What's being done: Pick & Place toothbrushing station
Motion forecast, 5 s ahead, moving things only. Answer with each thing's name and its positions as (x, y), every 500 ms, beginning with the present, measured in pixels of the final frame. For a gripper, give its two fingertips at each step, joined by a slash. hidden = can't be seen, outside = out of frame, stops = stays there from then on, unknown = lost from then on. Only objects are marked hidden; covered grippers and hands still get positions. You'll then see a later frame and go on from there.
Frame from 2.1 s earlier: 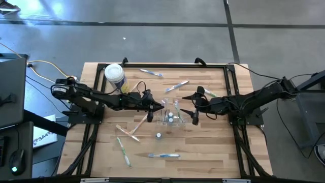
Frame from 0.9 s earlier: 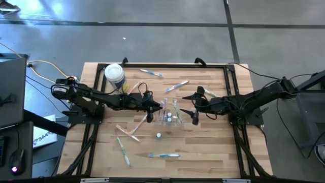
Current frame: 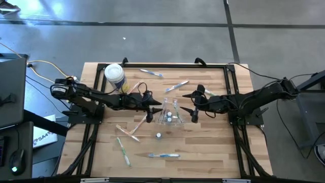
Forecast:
green and white toothbrush: (123, 151) (123, 151) (123, 151) (123, 151) (123, 151) (123, 151) (123, 151) (123, 151) (124, 151) (126, 146) (129, 139)
robot's left gripper: (162, 104)/(163, 109) (158, 102)/(159, 108) (143, 110)/(143, 115) (133, 128)/(132, 134) (123, 137)/(121, 143) (121, 137)/(119, 143) (122, 140)/(119, 146) (122, 140)/(119, 146) (122, 139)/(120, 145) (122, 141)/(121, 142) (122, 136)/(122, 136)

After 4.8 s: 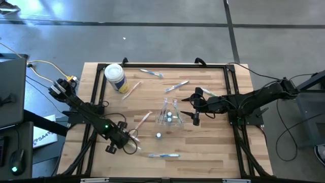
green and white toothbrush: (128, 143) (130, 133) (143, 116) (156, 111) (168, 109) (173, 108) (176, 107) (176, 108) (176, 108) (177, 108) (184, 105)
robot's left gripper: (121, 140)/(121, 140) (127, 127)/(127, 127) (141, 108)/(141, 108) (156, 108)/(156, 108) (170, 109)/(170, 109) (177, 106)/(177, 106) (177, 106)/(177, 106) (176, 106)/(176, 106) (176, 107)/(176, 107) (177, 108)/(175, 107) (172, 98)/(171, 99)
robot's right gripper: (180, 111)/(182, 101) (180, 111)/(182, 101) (178, 112)/(179, 102) (178, 113)/(177, 103) (178, 110)/(177, 101) (176, 112)/(176, 102) (175, 113)/(174, 105) (174, 110)/(174, 109) (174, 110)/(174, 109) (174, 110)/(174, 109) (182, 104)/(182, 103)

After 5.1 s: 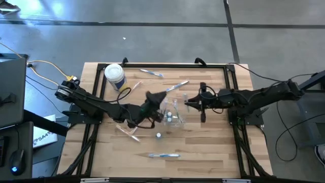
green and white toothbrush: (187, 103) (192, 103) (196, 106) (186, 109) (180, 110) stops
robot's left gripper: (166, 91)/(166, 93) (153, 86)/(154, 89) (151, 93)/(150, 97) (148, 96)/(147, 100) stops
robot's right gripper: (185, 103)/(185, 102) (197, 100)/(197, 99) (196, 108)/(196, 107) (184, 108)/(184, 108) (179, 110)/(179, 110) (178, 111)/(178, 111) (178, 113)/(178, 111) (178, 115)/(179, 109) (179, 116)/(180, 106) (187, 113)/(188, 103) (202, 101)/(208, 95)

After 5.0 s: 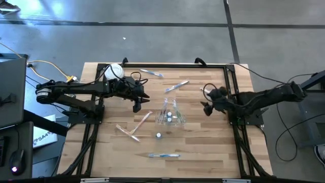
green and white toothbrush: (214, 95) (214, 95) (214, 95) (214, 95) (214, 95) (214, 95) (213, 96) (212, 97) (212, 94) (207, 85) (198, 82)
robot's right gripper: (201, 101)/(207, 95) (211, 99)/(219, 95) (212, 101)/(220, 97) (211, 95)/(218, 92) (214, 98)/(220, 94) (214, 102)/(220, 98) (214, 101)/(219, 98) (215, 100)/(215, 100) (217, 96)/(217, 96) (215, 83)/(215, 83) (200, 79)/(200, 79)

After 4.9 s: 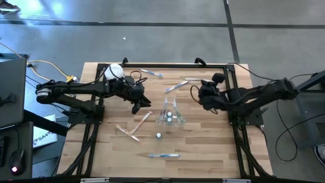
green and white toothbrush: (200, 80) (188, 89) (178, 98) (174, 106) (170, 113) (166, 112) (165, 111) stops
robot's left gripper: (151, 103)/(151, 105) (154, 105)/(153, 107) (156, 103)/(154, 106) (157, 100)/(154, 109) (160, 102)/(157, 111) (163, 106)/(159, 116) (167, 107)/(163, 116) (168, 107)/(164, 117) (168, 108)/(166, 115) (167, 111)/(167, 113) (167, 111)/(167, 112)
robot's right gripper: (202, 80)/(202, 80) (192, 84)/(192, 84) (182, 95)/(182, 95) (177, 102)/(177, 102) (172, 108)/(172, 108) (167, 109)/(167, 109) (166, 107)/(166, 107) (166, 106)/(166, 106) (166, 106)/(166, 106) (167, 107)/(166, 107) (172, 110)/(173, 109)

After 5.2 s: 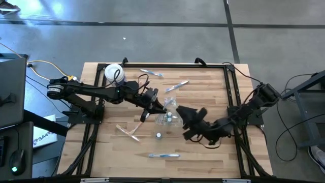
green and white toothbrush: (165, 109) (164, 109) (160, 108) (154, 108) (158, 110) (161, 109) (163, 111) stops
robot's left gripper: (167, 111)/(167, 112) (166, 112)/(165, 113) (162, 110)/(162, 111) (156, 109)/(156, 111) (160, 109)/(160, 110) (163, 113)/(163, 114) (163, 112)/(163, 113) (163, 114)/(163, 115) (163, 114)/(163, 116) (163, 114)/(163, 116) (164, 116)/(163, 118)
robot's right gripper: (177, 109)/(179, 106) (207, 95)/(212, 90) (205, 103)/(208, 98) (204, 106)/(206, 101) (203, 108)/(205, 103) (202, 109)/(204, 103) stops

